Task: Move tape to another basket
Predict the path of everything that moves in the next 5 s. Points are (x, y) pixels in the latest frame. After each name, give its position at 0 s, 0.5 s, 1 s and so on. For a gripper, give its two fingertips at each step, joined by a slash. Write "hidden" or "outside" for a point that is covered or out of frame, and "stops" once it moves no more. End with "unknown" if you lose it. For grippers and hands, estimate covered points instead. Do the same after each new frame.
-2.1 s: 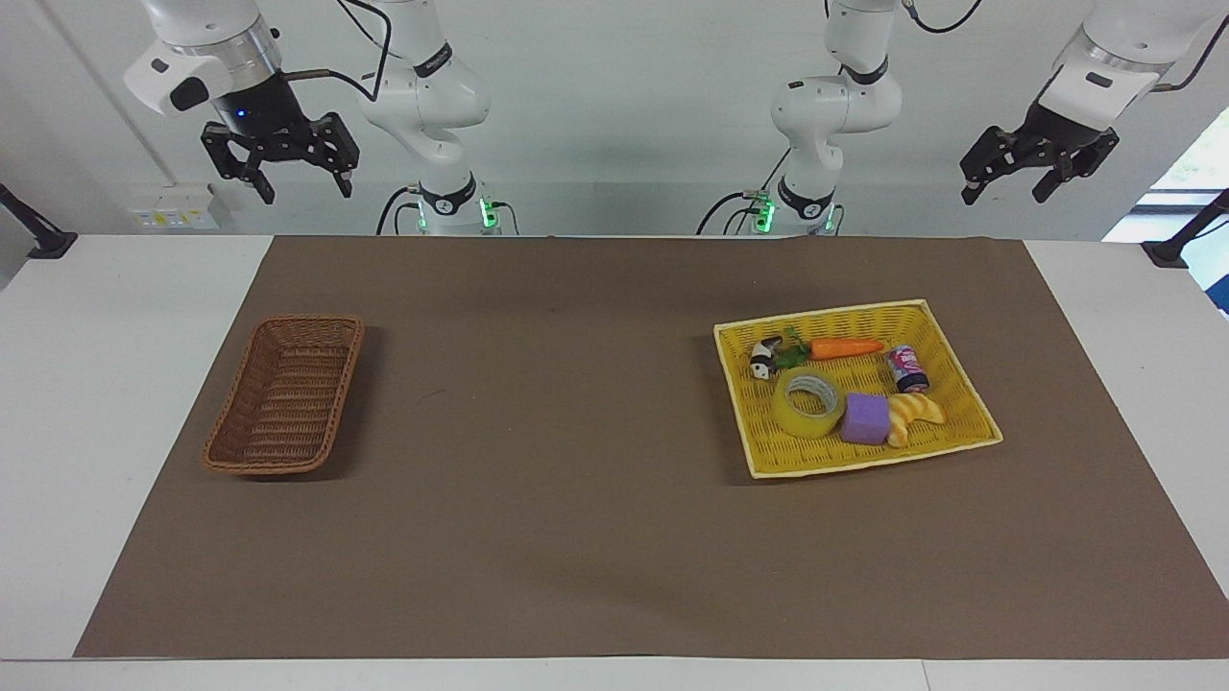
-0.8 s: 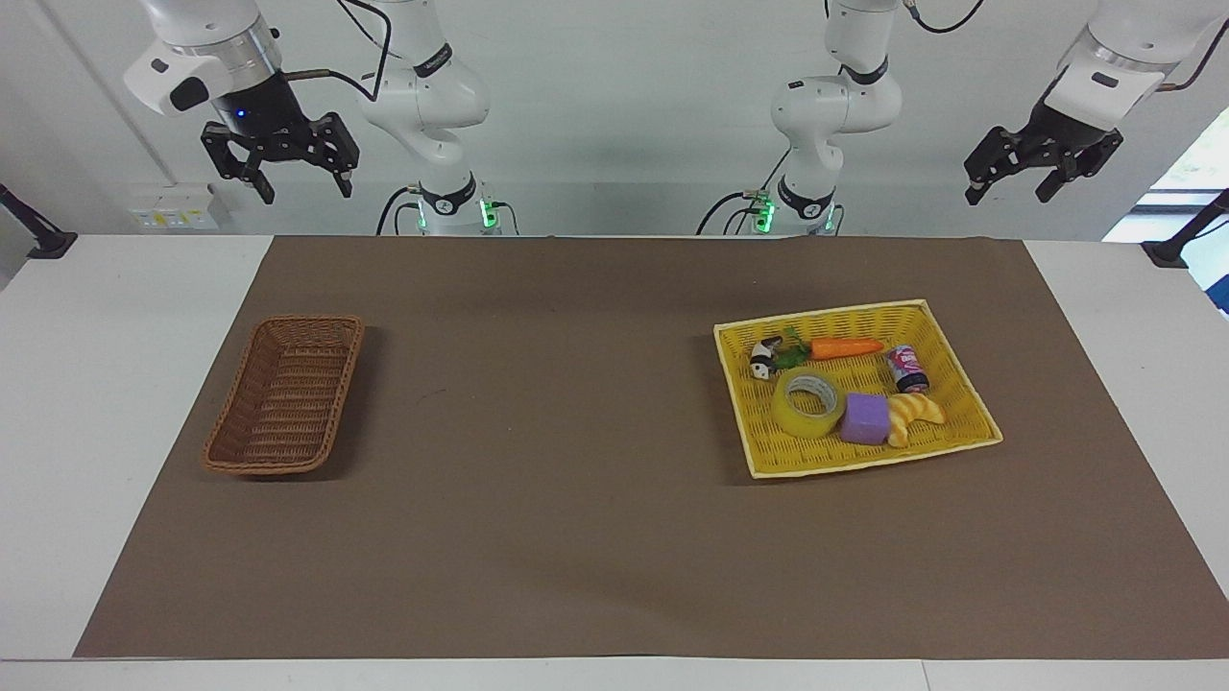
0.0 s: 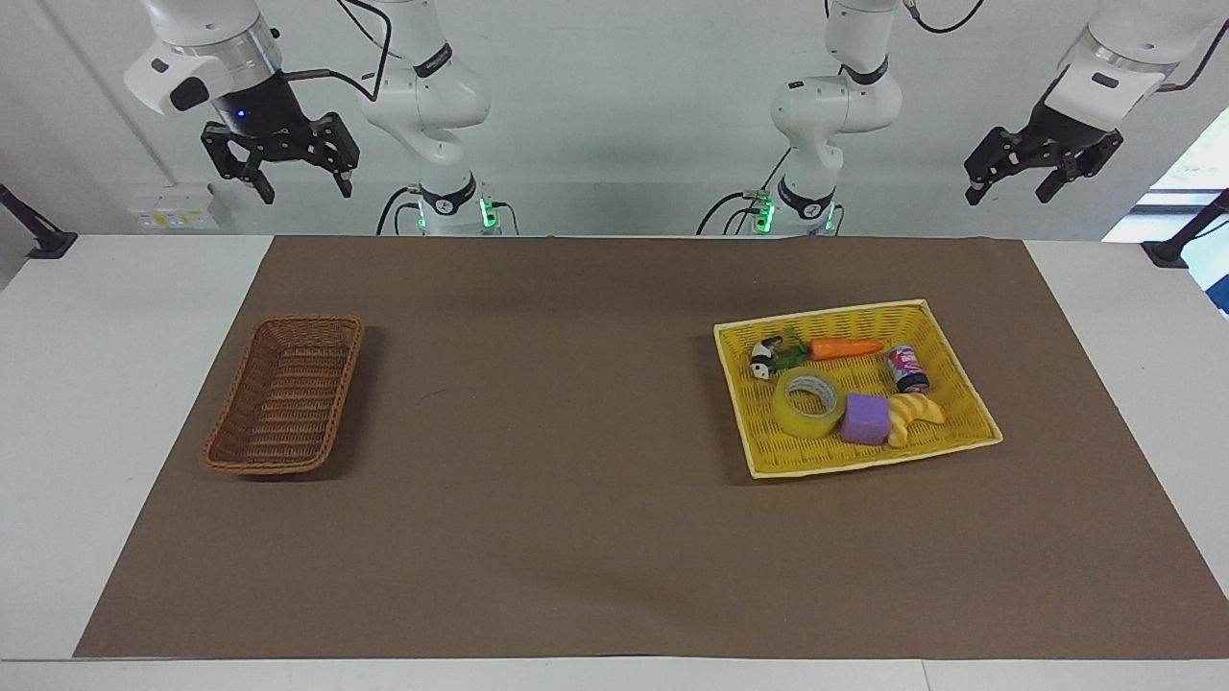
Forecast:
robot's left gripper: (975, 199)/(1040, 196) (975, 200)/(1040, 197) (974, 200)/(1039, 197) (971, 202)/(1036, 198) (918, 240)/(981, 234) (886, 288)/(945, 282) (877, 309)/(935, 304) (871, 327)/(928, 322) (870, 335)/(926, 329) (844, 366)/(896, 359) (805, 393)/(853, 380)

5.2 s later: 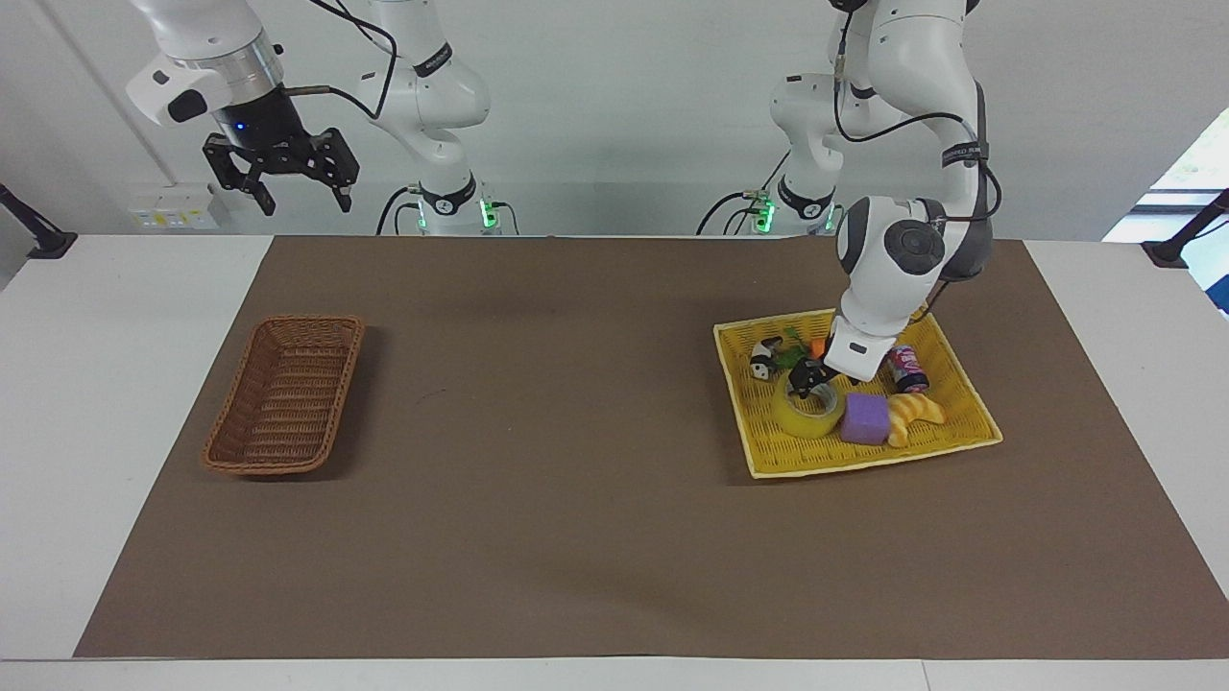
yellow tape roll: (808, 403) (805, 401) (806, 389) (810, 363) (788, 330) (721, 306) (671, 280) (632, 260) (611, 253) (601, 249) (598, 240)
robot's left gripper: (801, 395)/(848, 382) (804, 402)/(829, 395) (820, 387)/(831, 383) (837, 367)/(849, 363) (806, 333)/(818, 330) (736, 309)/(748, 309) (686, 285)/(697, 286) (646, 266)/(657, 268) (624, 260)/(635, 263) (617, 255)/(628, 258) (620, 233)/(661, 247)
robot's right gripper: (274, 210)/(345, 207) (273, 212)/(344, 206) (273, 213)/(345, 206) (331, 223)/(395, 207) (419, 223)/(471, 204) (499, 231)/(546, 214) (555, 245)/(600, 230) (566, 249)/(612, 236) (568, 244)/(614, 231) (589, 242)/(607, 237) (594, 237)/(594, 237)

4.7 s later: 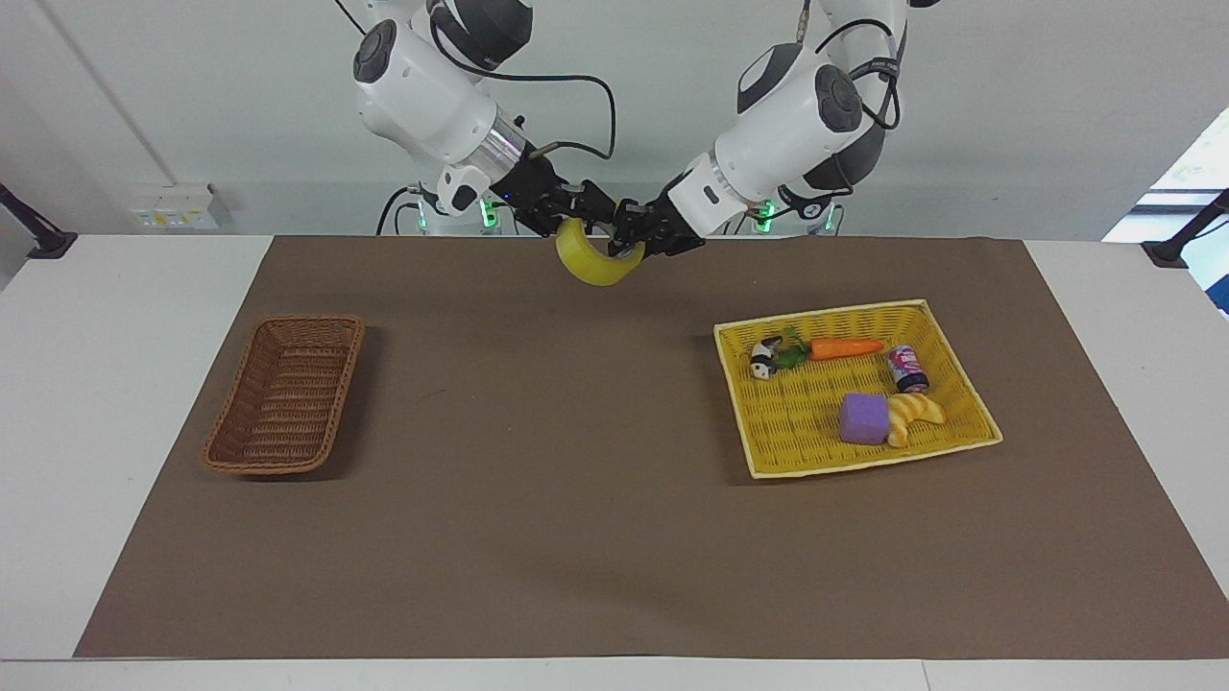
yellow tape roll: (599, 246) (597, 234) (470, 242) (322, 317) (285, 357) (289, 366) (292, 368) (293, 369) (289, 375) (280, 382) (280, 382)
robot's left gripper: (613, 251)/(634, 257) (639, 220)/(683, 238) (694, 239)/(740, 250) (808, 284)/(863, 281) (909, 273)/(972, 271) (928, 266)/(992, 265) stops
robot's right gripper: (589, 240)/(602, 238) (590, 238)/(590, 238) (466, 249)/(466, 249) (319, 313)/(319, 313) (281, 368)/(281, 368) (285, 372)/(285, 372) (287, 375)/(287, 375) (288, 374)/(289, 374) (268, 379)/(301, 367) (233, 384)/(278, 369) (225, 390)/(281, 372)

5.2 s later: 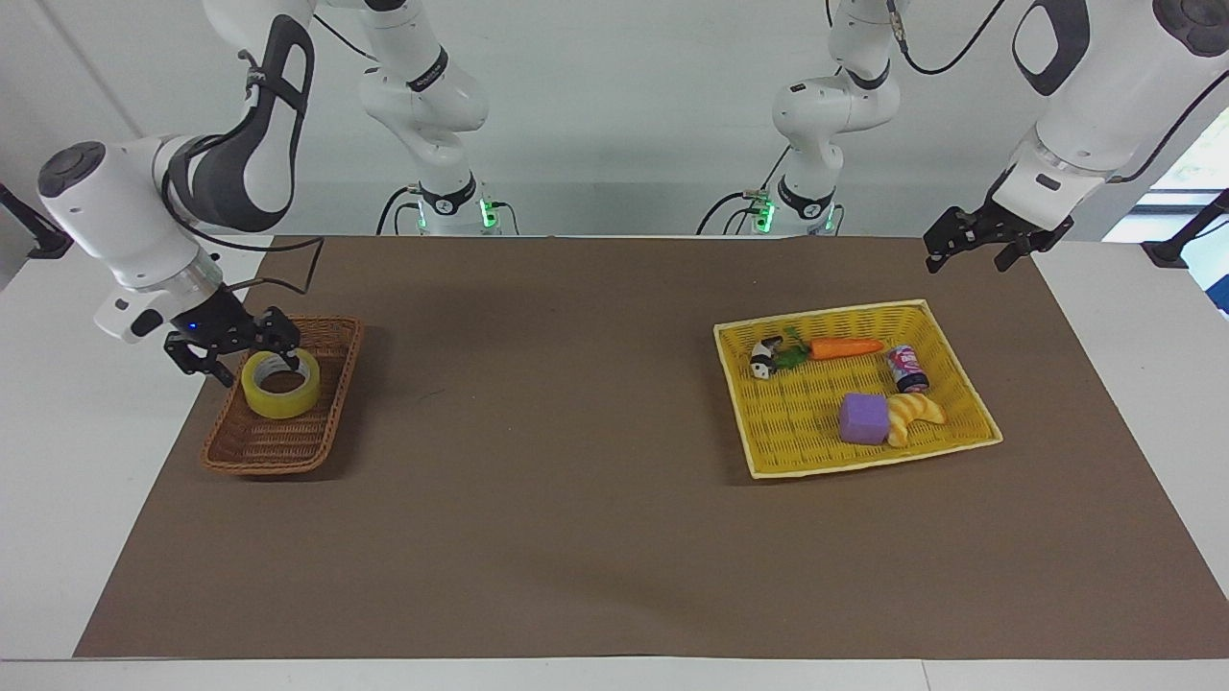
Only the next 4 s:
robot's right gripper: (235, 381)/(296, 366) (299, 320)/(363, 315) (272, 226)/(341, 223) (267, 211)/(339, 208) (269, 218)/(340, 215) (266, 216)/(337, 214) (255, 217)/(328, 217) stops

